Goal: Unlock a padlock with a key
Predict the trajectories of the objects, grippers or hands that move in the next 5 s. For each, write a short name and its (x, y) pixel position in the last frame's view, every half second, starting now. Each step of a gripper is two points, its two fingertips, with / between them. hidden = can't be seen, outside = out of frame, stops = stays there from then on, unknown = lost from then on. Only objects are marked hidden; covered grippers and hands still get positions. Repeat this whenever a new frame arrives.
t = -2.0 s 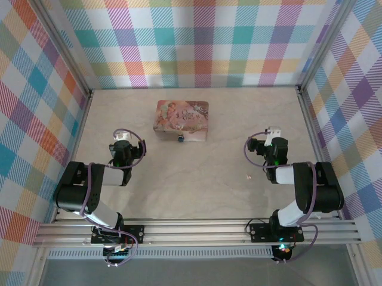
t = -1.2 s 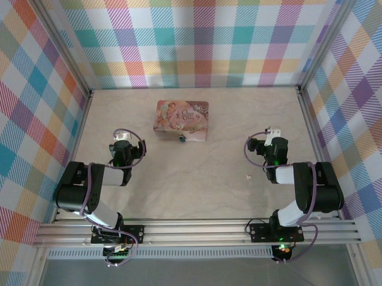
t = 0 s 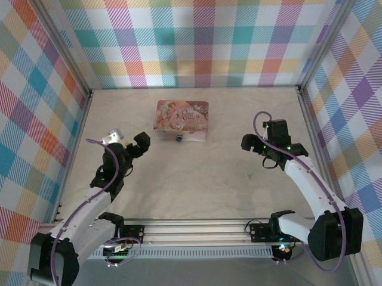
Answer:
small metal key: (249, 177) (249, 177) (249, 177) (249, 177) (249, 177) hidden hidden (229, 151) (220, 144) (214, 141) (213, 142)
robot's left gripper: (128, 140)/(144, 132) (155, 143)/(173, 138) (156, 144)/(174, 139) (156, 144)/(174, 139) (156, 144)/(174, 139) (156, 143)/(173, 138) (160, 142)/(176, 136) (183, 134)/(196, 131) (207, 132)/(216, 132) (211, 133)/(215, 133) (213, 133)/(213, 133)
robot's right gripper: (247, 140)/(267, 145) (244, 164)/(260, 169) (246, 172)/(256, 175) (248, 175)/(255, 177) (250, 175)/(252, 176) (250, 174)/(250, 174) (243, 168)/(243, 168) (233, 144)/(233, 144) (223, 137)/(223, 137) (217, 140)/(217, 140) (217, 140)/(218, 140)

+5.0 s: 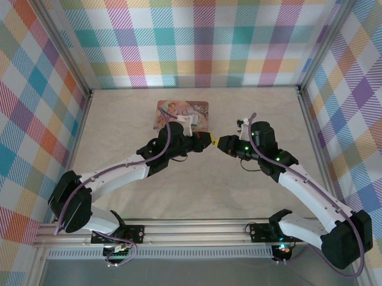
small metal key: (213, 142) (207, 139) (208, 140) (208, 141) (208, 141) (208, 140) (208, 140) (211, 140) (216, 140) (224, 144) (233, 152)
robot's left gripper: (213, 133)/(213, 133) (205, 127)/(205, 127) (207, 129)/(207, 129) (209, 130)/(209, 130) (210, 131)/(210, 131) (209, 130)/(209, 130) (209, 130)/(209, 130) (209, 130)/(209, 130) (195, 120)/(209, 127) (185, 117)/(205, 120) (201, 111)/(219, 116)
robot's right gripper: (217, 140)/(218, 140) (219, 137)/(224, 136) (213, 138)/(216, 134) (210, 138)/(212, 134) (208, 139)/(210, 137) (207, 140)/(209, 138) (207, 140)/(209, 139) (209, 140)/(209, 139) (213, 140)/(213, 140) (228, 146)/(228, 146) (237, 156)/(237, 156)

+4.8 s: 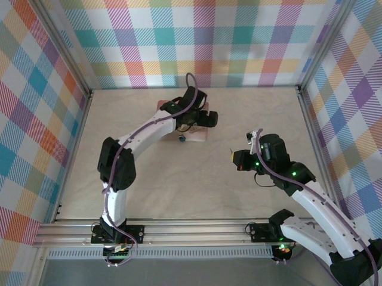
pink illustrated tin box: (181, 120) (181, 120) (183, 123) (185, 125) (192, 133) (199, 140) stops
small blue padlock: (182, 138) (180, 138) (178, 140) (176, 143) hidden hidden hidden hidden hidden (189, 157) (188, 156)
small metal key: (231, 150) (236, 155) (242, 157) (247, 158) (248, 159) (248, 159) (244, 158) (236, 156) (222, 148) (212, 143) (210, 143)
robot's left gripper: (194, 113)/(214, 117) (202, 117)/(220, 121) (203, 119)/(220, 124) (202, 128)/(219, 133) (205, 143)/(223, 150) (216, 148)/(234, 155) (215, 141)/(233, 149) (190, 135)/(209, 144) (176, 144)/(194, 152) (177, 148)/(193, 157) (171, 149)/(187, 157)
robot's right gripper: (234, 153)/(234, 153) (240, 158)/(240, 158) (243, 159)/(243, 159) (250, 160)/(250, 160) (251, 162)/(251, 162) (251, 162)/(251, 162) (249, 163)/(249, 163) (241, 159)/(241, 159) (225, 152)/(225, 152) (211, 143)/(211, 143) (211, 145)/(211, 145)

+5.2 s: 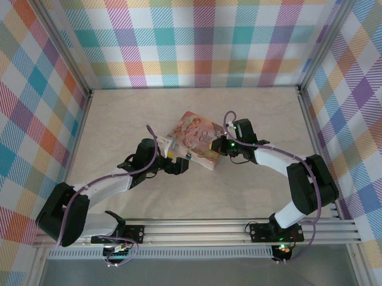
small metal key: (210, 143) (210, 144) (210, 144) (210, 144) (210, 144) (210, 144) (210, 144) (210, 144) (213, 145) (216, 147) (213, 157)
robot's left gripper: (174, 151)/(189, 159) (181, 153)/(193, 161) (183, 154)/(193, 160) (187, 153)/(195, 158) (189, 154)/(195, 158) (190, 155)/(195, 157) (190, 154)/(195, 157) (191, 154)/(196, 157) (192, 154)/(196, 155) (195, 153)/(199, 154) (197, 154)/(200, 154)
robot's right gripper: (211, 145)/(211, 145) (211, 145)/(211, 145) (212, 145)/(212, 145) (212, 146)/(212, 146) (212, 146)/(212, 146) (212, 146)/(212, 146) (212, 146)/(212, 146) (212, 146)/(212, 146) (212, 146)/(212, 146) (217, 142)/(217, 142) (215, 157)/(215, 157)

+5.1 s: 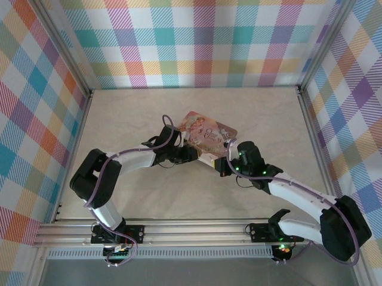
small metal key: (212, 160) (204, 167) (203, 165) (204, 163) (204, 163) (204, 162) (202, 162) (203, 162) (203, 161) (204, 160) (207, 162)
robot's right gripper: (214, 160)/(214, 160) (205, 168)/(206, 167) (206, 165)/(206, 165) (206, 163)/(206, 163) (207, 163)/(207, 163) (206, 162)/(206, 162) (205, 163)/(205, 163) (206, 161)/(206, 161) (206, 161)/(206, 161) (206, 159)/(206, 159) (210, 162)/(210, 162)

